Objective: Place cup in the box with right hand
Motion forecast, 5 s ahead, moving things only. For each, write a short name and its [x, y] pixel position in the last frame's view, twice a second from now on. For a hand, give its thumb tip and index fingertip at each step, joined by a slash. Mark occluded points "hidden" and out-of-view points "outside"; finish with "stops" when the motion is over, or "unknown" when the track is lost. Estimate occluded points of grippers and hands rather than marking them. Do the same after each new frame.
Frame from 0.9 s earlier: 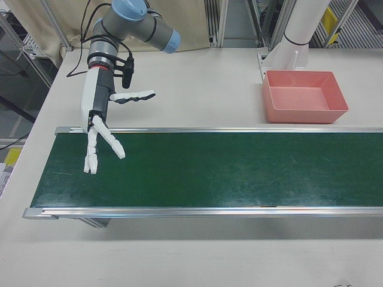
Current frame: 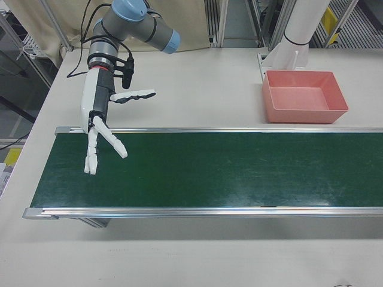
blue plastic cup: hidden hidden hidden hidden hidden [376, 155] [351, 155] [314, 155] [272, 155] [230, 154] [198, 150]
five-fingered robot hand: [155, 92]/[126, 157] [152, 108]/[124, 166] [161, 117]/[134, 177] [170, 126]/[145, 188] [172, 126]/[148, 188] [173, 123]/[149, 186] [175, 121]/[153, 182] [178, 121]/[158, 179] [181, 124]/[163, 179] [185, 128]/[168, 179] [186, 127]/[174, 175]

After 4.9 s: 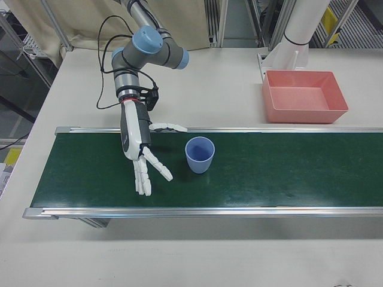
blue plastic cup: [200, 154] [193, 140] [186, 125] [178, 110] [233, 86] [289, 61] [302, 64] [294, 79] [287, 95] [300, 101] [313, 105]
five-fingered robot hand: [187, 130]/[171, 179] [183, 120]/[180, 164] [179, 109]/[189, 148] [175, 98]/[197, 132] [229, 73]/[254, 102] [284, 48]/[312, 72] [307, 35]/[333, 62] [315, 27]/[336, 63] [322, 19]/[339, 63] [298, 40]/[318, 70] [257, 61]/[270, 89]

